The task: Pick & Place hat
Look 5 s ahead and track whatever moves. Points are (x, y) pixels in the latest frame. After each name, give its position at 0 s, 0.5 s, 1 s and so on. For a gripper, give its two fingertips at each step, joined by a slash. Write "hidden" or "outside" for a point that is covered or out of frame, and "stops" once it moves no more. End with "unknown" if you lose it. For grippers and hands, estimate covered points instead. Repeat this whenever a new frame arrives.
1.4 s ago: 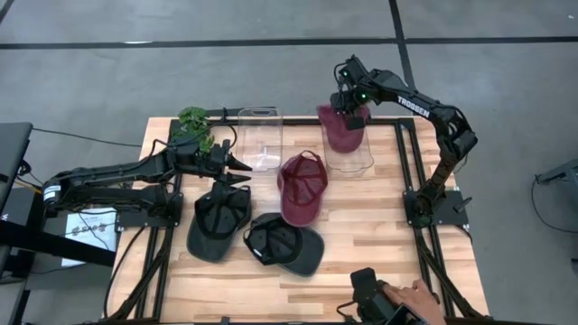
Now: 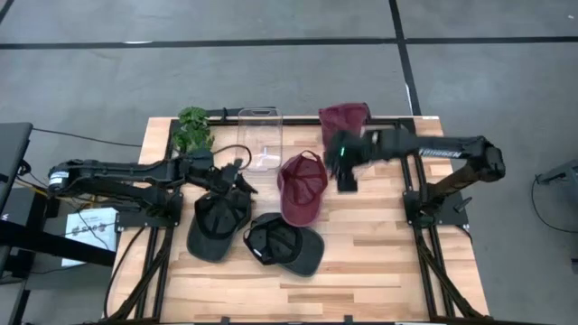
maroon baseball cap: (303, 188) (303, 188) (303, 188) (299, 188) (294, 189) (289, 190) (264, 200) (258, 202) (257, 206) (253, 203) (249, 201)
robot's left gripper: (258, 195)/(255, 203) (253, 219)/(249, 226) (252, 222)/(248, 229) (252, 222)/(248, 229) (254, 219)/(250, 225) (257, 209)/(255, 216) (259, 210)/(256, 218) (234, 225)/(231, 233) (226, 221)/(223, 229) stops
robot's right gripper: (329, 173)/(328, 159) (320, 212)/(320, 197) (317, 222)/(316, 209) (313, 215)/(313, 213) (309, 209)/(309, 208) (311, 214)/(311, 214) (282, 225)/(282, 225) (277, 227)/(277, 227) (282, 229)/(282, 229) (285, 219)/(285, 219) (283, 218)/(283, 218)

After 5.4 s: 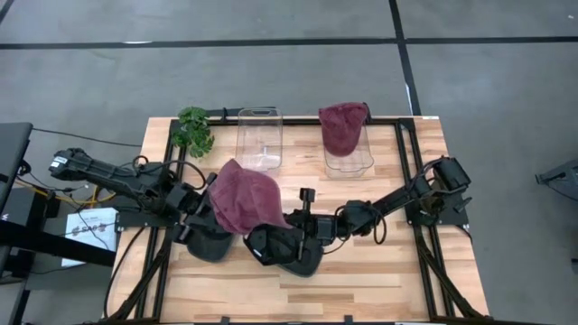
maroon baseball cap: (246, 199) (248, 200) (287, 171) (323, 133) (313, 133) (304, 142) (298, 150) (296, 159) (294, 167) (281, 161) (276, 171)
robot's left gripper: (227, 221)/(222, 229) (233, 219)/(227, 229) (245, 203)/(240, 219) (246, 189)/(244, 205) (240, 176)/(240, 193) (247, 154)/(250, 170) (267, 162)/(269, 173) (258, 136)/(258, 136) (263, 110)/(263, 110) (274, 107)/(274, 107) (286, 138)/(286, 138)
robot's right gripper: (272, 223)/(272, 223) (274, 227)/(274, 227) (292, 212)/(292, 212) (320, 142)/(320, 142) (331, 150)/(331, 150) (325, 160)/(325, 160) (325, 175)/(325, 175) (326, 182)/(326, 182) (320, 192)/(320, 192) (307, 185)/(307, 185) (305, 197)/(305, 197)

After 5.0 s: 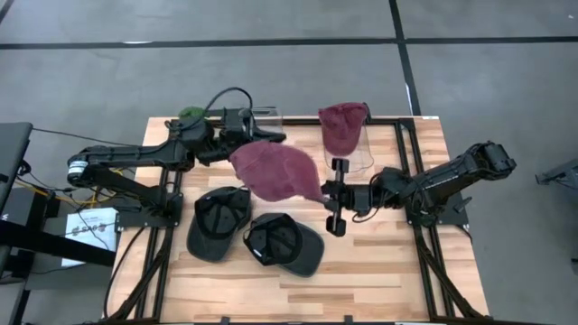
maroon baseball cap: (276, 171) (278, 197) (280, 223) (283, 233) (288, 220) (296, 209) (299, 210) (300, 213) (301, 214) (301, 213) (294, 201)
robot's left gripper: (286, 138)/(286, 138) (286, 170)/(286, 171) (281, 186)/(281, 187) (281, 193)/(280, 197) (257, 152)/(257, 158) (246, 164)/(246, 170) (258, 181)/(255, 192) (257, 186)/(252, 198) (259, 188)/(253, 200) (262, 196)/(255, 208) (260, 202)/(251, 214)
robot's right gripper: (305, 197)/(305, 197) (304, 225)/(304, 225) (303, 226)/(303, 226) (309, 245)/(309, 245) (308, 227)/(308, 227) (324, 216)/(324, 216) (325, 219)/(325, 219) (326, 221)/(326, 221) (326, 220)/(326, 220) (326, 219)/(326, 219) (322, 209)/(322, 209)

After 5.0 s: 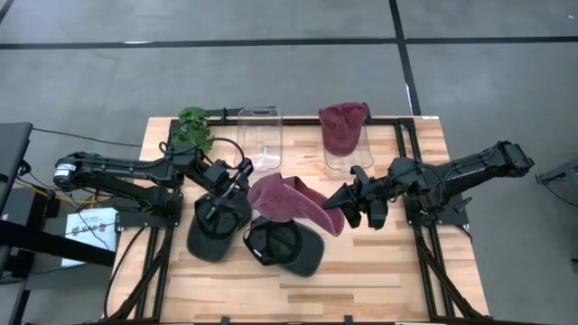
maroon baseball cap: (294, 201) (294, 203) (295, 204) (293, 210) (256, 216) (263, 204) (285, 193) (288, 191) (287, 194) (286, 196) (286, 199)
robot's left gripper: (260, 202)/(251, 214) (256, 206)/(255, 208) (257, 205)/(256, 206) (256, 205)/(255, 206) (242, 202)/(241, 204) (255, 192)/(255, 193) (258, 168)/(258, 169) (270, 173)/(270, 174) (273, 180)/(273, 181) (273, 180)/(273, 181) (272, 184)/(272, 185)
robot's right gripper: (322, 209)/(322, 209) (323, 210)/(323, 210) (323, 211)/(323, 210) (322, 215)/(320, 208) (319, 209)/(316, 199) (315, 189)/(314, 178) (313, 172)/(313, 161) (298, 173)/(298, 162) (282, 182)/(281, 171) (286, 195)/(283, 186) (284, 177)/(282, 168)

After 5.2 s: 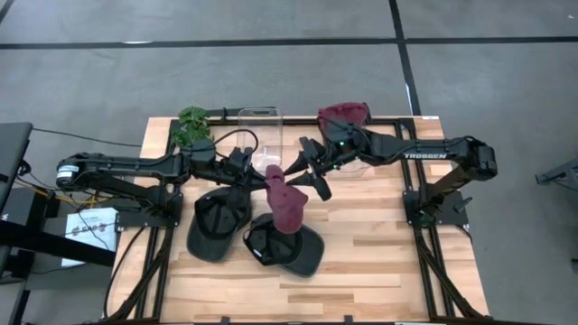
maroon baseball cap: (286, 200) (286, 200) (284, 198) (283, 199) (292, 197) (314, 173) (329, 146) (335, 133) (340, 125) (343, 125) (343, 134)
robot's left gripper: (272, 184)/(272, 185) (272, 184)/(272, 185) (272, 184)/(272, 185) (272, 184)/(272, 185) (271, 189)/(268, 197) (263, 183)/(258, 194) (255, 179)/(249, 190) stops
robot's right gripper: (286, 184)/(284, 176) (286, 196)/(283, 188) (281, 194)/(278, 186) (279, 191)/(279, 191) (287, 187)/(287, 187) (313, 158)/(313, 158) (322, 131)/(322, 131) (338, 110)/(338, 110) (342, 100)/(342, 100) (353, 106)/(353, 106) (341, 118)/(341, 118)

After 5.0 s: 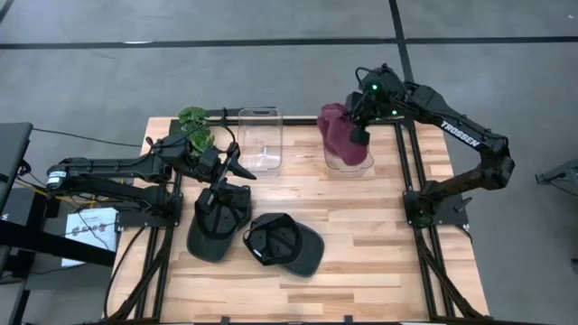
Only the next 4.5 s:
robot's left gripper: (256, 179)/(251, 191) (256, 180)/(251, 191) (256, 180)/(251, 192) (256, 180)/(251, 192) (256, 180)/(251, 192) (256, 180)/(251, 192) (256, 181)/(251, 193) (256, 195)/(251, 205) (254, 216)/(249, 227) (253, 220)/(248, 231)
robot's right gripper: (341, 118)/(341, 118) (344, 125)/(344, 125) (359, 127)/(359, 127) (364, 122)/(364, 122) (365, 116)/(365, 115) (362, 124)/(367, 115) (367, 117)/(375, 107) (356, 156)/(359, 147) (339, 200)/(340, 192) (323, 233)/(323, 225)

